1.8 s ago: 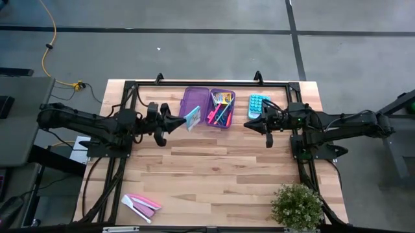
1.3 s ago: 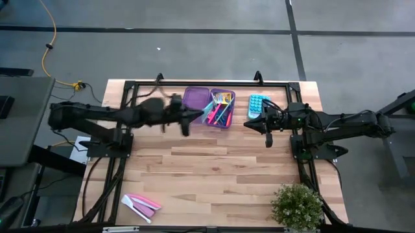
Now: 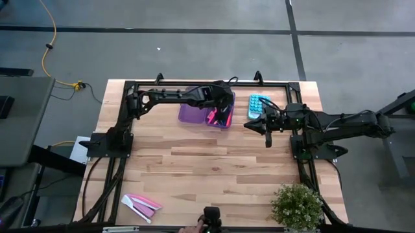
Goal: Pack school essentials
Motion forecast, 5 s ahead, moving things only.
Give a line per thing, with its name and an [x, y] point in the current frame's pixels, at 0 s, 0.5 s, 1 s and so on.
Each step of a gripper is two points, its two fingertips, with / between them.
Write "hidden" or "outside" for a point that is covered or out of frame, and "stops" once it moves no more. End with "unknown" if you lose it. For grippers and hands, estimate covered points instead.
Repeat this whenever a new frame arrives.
light blue sticky note pad: [224, 100] [224, 99] [224, 99] [224, 98] [224, 98] [226, 98] [231, 100] [235, 102] stops
purple plastic pencil box: [207, 107] [207, 107] [207, 107] [207, 107] [207, 107] [209, 107] [214, 107] [216, 109] stops
robot's left gripper: [226, 100]/[226, 100] [224, 97]/[225, 102] [207, 89]/[209, 93] [177, 112]/[180, 113] [175, 113]/[178, 113] [181, 113]/[184, 114] [184, 112]/[184, 112] [189, 102]/[189, 102] [185, 102]/[185, 102] [175, 103]/[175, 103] [180, 106]/[180, 106]
robot's right gripper: [244, 125]/[244, 125] [244, 125]/[244, 125] [244, 126]/[244, 126] [244, 126]/[244, 126] [244, 126]/[244, 126] [244, 126]/[244, 126] [244, 126]/[244, 126] [244, 124]/[244, 124] [244, 138]/[244, 138] [239, 135]/[239, 135] [238, 133]/[238, 133]

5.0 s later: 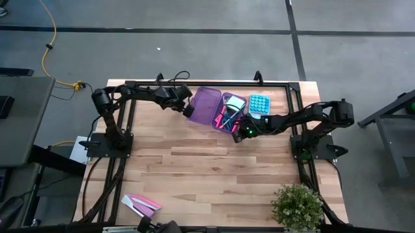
purple plastic pencil box: [217, 110] [217, 110] [220, 109] [223, 108] [227, 109] [229, 111] stops
robot's left gripper: [180, 106]/[180, 106] [188, 111]/[188, 111] [189, 104]/[189, 104] [198, 102]/[198, 102] [206, 110]/[206, 110] [211, 118]/[211, 118] [214, 120]/[214, 120] [214, 127]/[214, 127] [210, 101]/[210, 101] [203, 111]/[203, 111] [209, 118]/[209, 118]
robot's right gripper: [238, 133]/[238, 133] [236, 132]/[236, 132] [236, 133]/[236, 133] [236, 133]/[236, 133] [234, 131]/[234, 131] [236, 135]/[236, 135] [239, 119]/[239, 119] [235, 120]/[235, 120] [241, 114]/[241, 114] [249, 114]/[249, 114] [246, 114]/[246, 114]

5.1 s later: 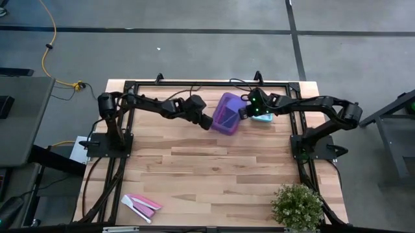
light blue sticky note pad: [233, 105] [226, 105] stops
robot's left gripper: [209, 122]/[209, 122] [212, 130]/[212, 130] [208, 122]/[208, 122] [206, 114]/[206, 114] [202, 101]/[202, 101] [189, 100]/[189, 100] [187, 114]/[187, 114] [181, 115]/[181, 115] [161, 119]/[161, 119] [161, 125]/[161, 125] [164, 136]/[164, 136]
robot's right gripper: [245, 112]/[245, 112] [239, 113]/[239, 113] [239, 112]/[239, 112] [238, 125]/[238, 125] [245, 116]/[245, 116] [253, 104]/[253, 104] [258, 110]/[258, 110] [258, 112]/[258, 112] stops

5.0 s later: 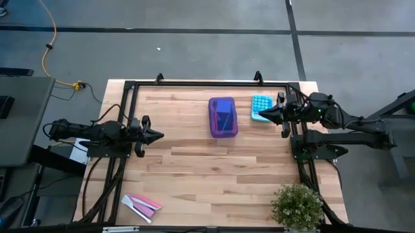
robot's right gripper: [259, 114]/[259, 114] [269, 120]/[269, 120] [267, 125]/[267, 125] [265, 123]/[265, 123] [261, 125]/[261, 125] [261, 125]/[261, 125] [261, 131]/[261, 131] stops

